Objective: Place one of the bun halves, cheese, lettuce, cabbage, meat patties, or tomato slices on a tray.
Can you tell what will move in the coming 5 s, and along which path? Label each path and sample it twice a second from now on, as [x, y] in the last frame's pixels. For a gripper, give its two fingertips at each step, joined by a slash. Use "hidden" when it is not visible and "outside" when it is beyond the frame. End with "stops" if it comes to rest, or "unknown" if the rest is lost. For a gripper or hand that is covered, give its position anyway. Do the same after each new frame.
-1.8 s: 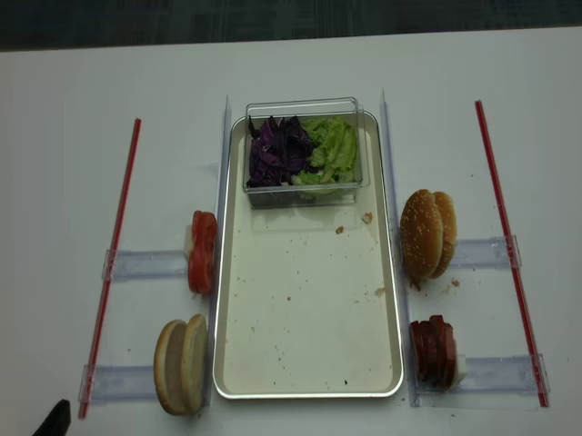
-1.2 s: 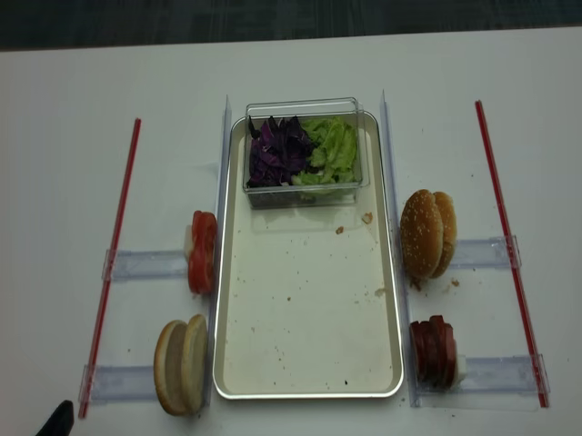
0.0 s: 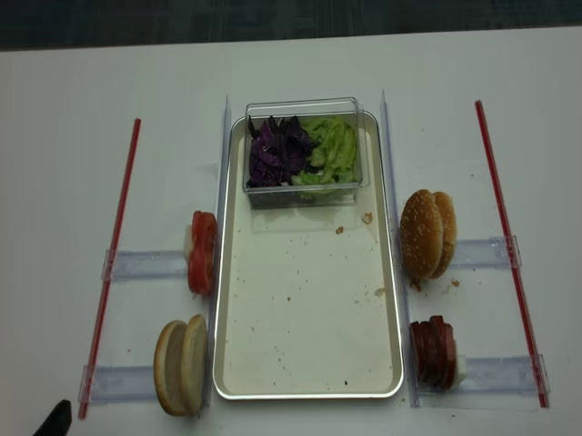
black gripper: [66, 401]/[0, 381] [72, 394]/[7, 373] [73, 379]/[10, 360] [73, 367]/[13, 351] [81, 369]/[23, 355] [85, 366]/[27, 353] [87, 364]/[29, 352] [90, 361]/[32, 350] [95, 358]/[36, 347] [108, 357]/[49, 347] [155, 355]/[99, 351]

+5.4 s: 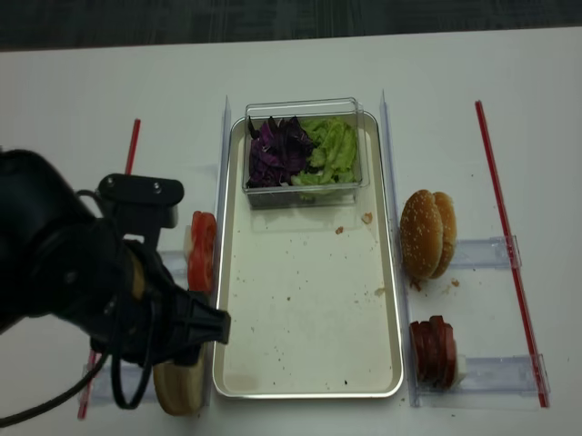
plain bun half: [193, 363] [193, 363] [193, 363] [193, 363] [193, 363] [193, 363] [192, 362] [190, 358] hidden hidden [286, 295]
black gripper: [204, 330]/[151, 324] [217, 335]/[169, 331] [218, 344]/[174, 342] [216, 358]/[176, 355] [212, 358]/[179, 356] [208, 358]/[181, 356] [204, 356]/[183, 354] [199, 352]/[182, 350] [198, 312]/[180, 309] [238, 307]/[220, 305] [279, 302]/[260, 302]

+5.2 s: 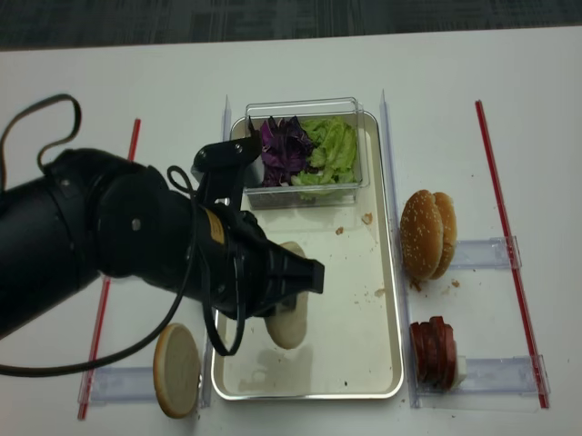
plain bun half: [286, 295] [325, 273] [324, 272] [322, 270] [302, 253] [302, 274] [301, 284] [302, 291] [310, 297] [315, 300] [316, 301]
black gripper: [295, 301]/[276, 301] [332, 282]/[314, 289] [331, 277]/[313, 285] [329, 273]/[312, 280] [308, 253]/[292, 261] [309, 274]/[293, 281] [308, 284]/[291, 290] [311, 286]/[287, 295] [316, 286]/[285, 296] [310, 272]/[285, 282] [304, 270]/[281, 281]

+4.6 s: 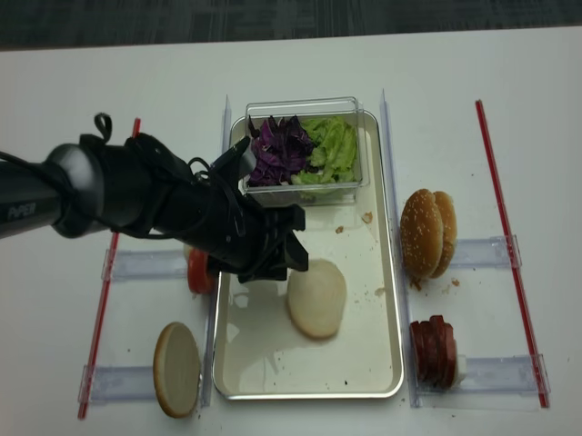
black gripper: [307, 266]/[285, 277] [303, 271]/[280, 282] [304, 249]/[282, 260] [306, 232]/[283, 244] [308, 217]/[284, 230] [296, 223]/[271, 234] [270, 245]/[243, 252] [234, 248]/[201, 251] [197, 251]/[159, 250] [152, 246]/[107, 243] [115, 243]/[62, 242]

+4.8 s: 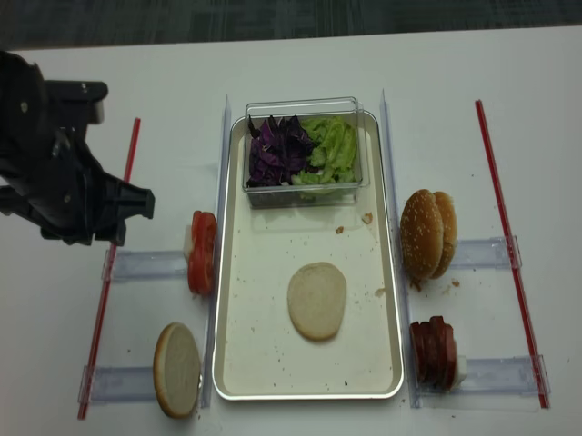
black gripper: [123, 242]/[73, 240] [107, 245]/[51, 244] [115, 255]/[36, 253] [102, 237]/[23, 238] [80, 277]/[14, 271] [58, 316]/[5, 305] [42, 347]/[0, 332] [34, 369]/[0, 351] [27, 385]/[0, 365] stops

